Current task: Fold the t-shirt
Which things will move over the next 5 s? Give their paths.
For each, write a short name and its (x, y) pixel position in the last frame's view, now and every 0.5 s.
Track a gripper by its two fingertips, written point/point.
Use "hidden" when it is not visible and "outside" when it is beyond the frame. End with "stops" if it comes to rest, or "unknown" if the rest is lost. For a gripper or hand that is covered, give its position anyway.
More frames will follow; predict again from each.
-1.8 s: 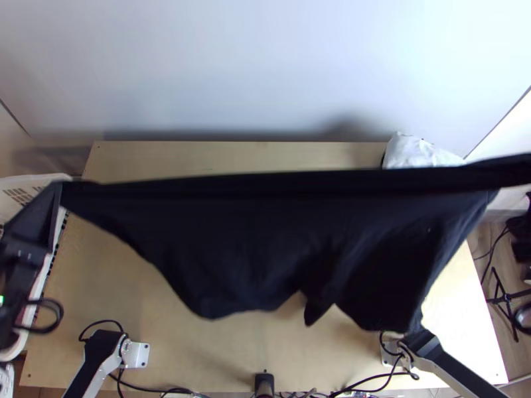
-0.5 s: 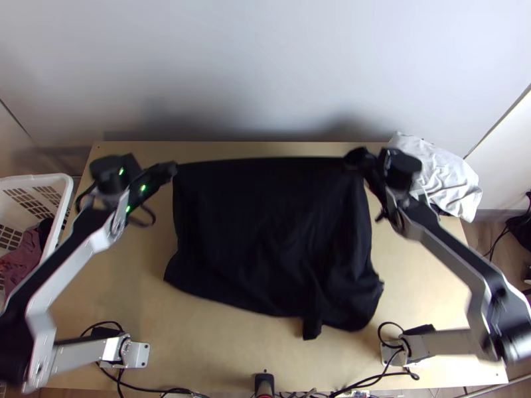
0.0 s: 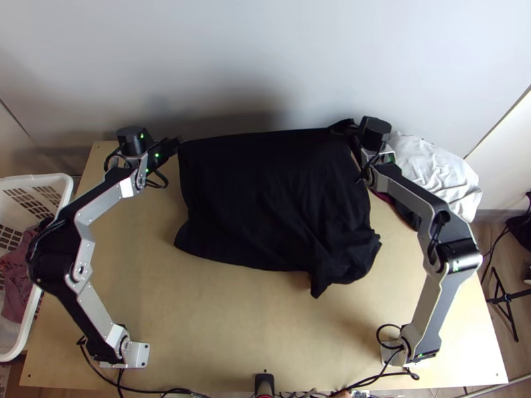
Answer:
black t-shirt: (278, 203) (280, 214) (280, 226) stops
robot's left gripper: (174, 142)/(174, 142) (176, 164)/(176, 164) (178, 192)/(178, 192) (174, 208)/(190, 205) (162, 211)/(184, 206) (171, 248)/(193, 246) (167, 250)/(188, 247) (181, 246)/(202, 244) (186, 243)/(207, 240) (188, 236)/(209, 232) (181, 238)/(203, 236)
robot's right gripper: (352, 120)/(352, 120) (360, 140)/(360, 140) (354, 186)/(354, 186) (330, 207)/(351, 205) (327, 210)/(356, 206) (338, 243)/(367, 237) (331, 264)/(359, 255) (322, 282)/(347, 271) (311, 297)/(333, 282) (306, 302)/(325, 286) (305, 295)/(324, 281)

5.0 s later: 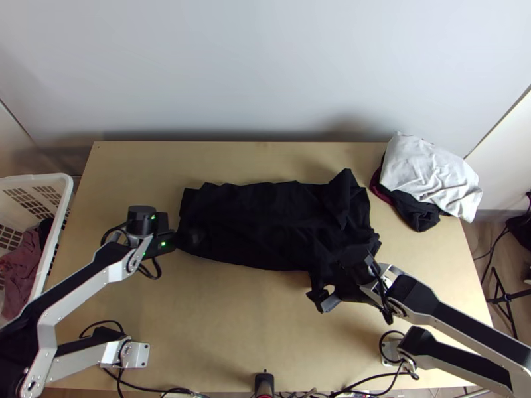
black t-shirt: (281, 229) (281, 229) (283, 229) (283, 228) (282, 221) (280, 210) (272, 208) (274, 207) (274, 201) stops
robot's left gripper: (181, 238)/(203, 236) (172, 245)/(194, 243) (192, 246)/(206, 244) (200, 245)/(200, 245) (197, 233)/(197, 233) (178, 205)/(178, 205) (171, 187)/(171, 187) (183, 187)/(183, 187) (183, 193)/(183, 193) (173, 203)/(191, 192) (152, 209)/(171, 194)
robot's right gripper: (305, 295)/(324, 281) (304, 293)/(323, 279) (310, 286)/(323, 278) (321, 271)/(321, 271) (318, 252)/(318, 252) (320, 213)/(320, 213) (323, 192)/(323, 192) (319, 195)/(319, 195) (324, 181)/(324, 181) (313, 184)/(334, 177) (328, 178)/(353, 168)

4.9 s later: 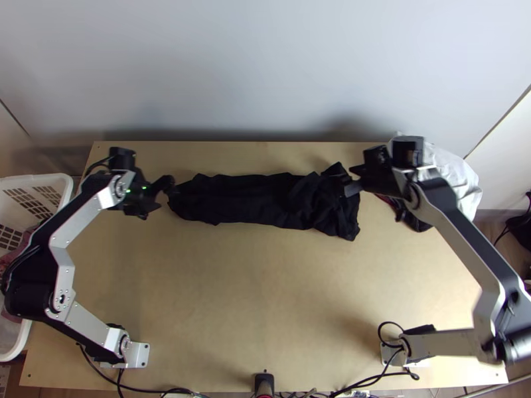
black t-shirt: (274, 201) (274, 201) (274, 201) (256, 207) (246, 212) (255, 211) (264, 209) (273, 211) stops
robot's left gripper: (159, 208)/(178, 194) (153, 204)/(170, 190) (186, 206)/(202, 192) (192, 209)/(193, 208) (151, 228)/(152, 227) (183, 192)/(185, 191) (260, 185)/(262, 184) (299, 208)/(310, 205) (302, 170)/(323, 160) (251, 153)/(272, 143) (186, 183)/(206, 175)
robot's right gripper: (325, 178)/(350, 168) (324, 181)/(350, 170) (329, 179)/(356, 167) (335, 180)/(363, 169) (330, 185)/(358, 173) (328, 189)/(355, 178) (341, 195)/(369, 187) (353, 197)/(380, 192) (351, 205)/(377, 199) (332, 227)/(356, 223) (311, 243)/(335, 241)

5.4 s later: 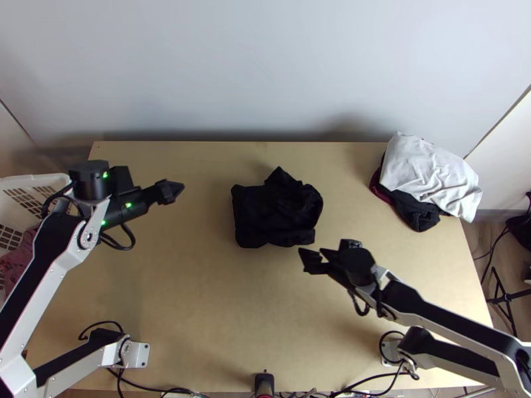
robot's left gripper: (162, 195)/(185, 187) (146, 199)/(170, 190) (137, 196)/(161, 186) (130, 200)/(154, 189) (127, 200)/(152, 191) (124, 200)/(149, 191) (114, 199)/(138, 189) (98, 195)/(124, 184) (98, 195)/(124, 184) (97, 197)/(122, 185) (91, 194)/(116, 182)
robot's right gripper: (296, 248)/(319, 249) (282, 238)/(305, 243) (267, 222)/(289, 230) (260, 204)/(282, 213) (267, 208)/(291, 215) (278, 236)/(303, 243) (281, 236)/(304, 246) (276, 224)/(295, 237) (279, 242)/(300, 250) (269, 243)/(293, 245) (267, 226)/(290, 231)

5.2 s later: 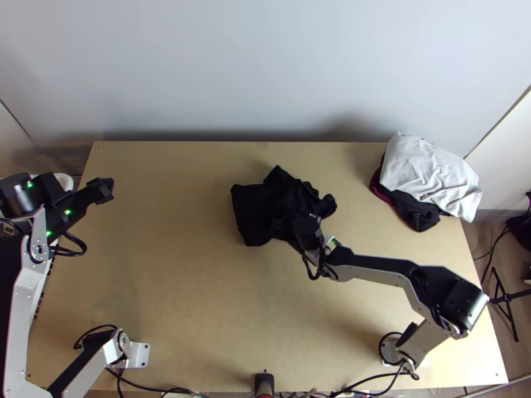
black t-shirt: (278, 206) (277, 200) (285, 193) (313, 171) (341, 148) (390, 117) (442, 116) (451, 141) (440, 162) (437, 164) (437, 165)
robot's left gripper: (89, 193)/(115, 181) (84, 195)/(110, 183) (83, 196)/(109, 184) (88, 192)/(112, 180) (89, 185)/(114, 174) (96, 188)/(120, 176) (101, 193)/(125, 182) (104, 202)/(128, 192) (103, 209)/(127, 199) (105, 212)/(128, 202) (105, 218)/(129, 209)
robot's right gripper: (267, 218)/(289, 225) (277, 206)/(279, 207) (284, 192)/(284, 192) (301, 170)/(301, 170) (336, 133)/(337, 132) (399, 94)/(400, 94) (462, 89)/(462, 89) (459, 128)/(460, 128) (419, 176)/(420, 176) (419, 178)/(442, 186) (409, 211)/(438, 214)

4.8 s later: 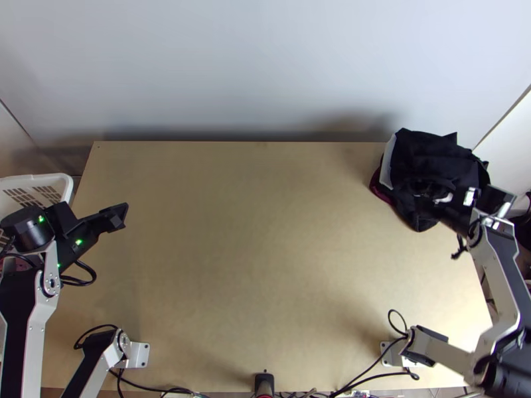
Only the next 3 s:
robot's left gripper: (105, 215)/(129, 205) (110, 228)/(134, 222) (110, 225)/(135, 222) (98, 225)/(126, 226) (107, 232)/(136, 235) (119, 243)/(147, 245) (119, 245)/(147, 247)
robot's right gripper: (412, 196)/(439, 202) (398, 222)/(427, 222) (408, 220)/(439, 220) (412, 227)/(443, 226) (386, 238)/(417, 231) (375, 246)/(406, 240) (374, 247)/(405, 241)

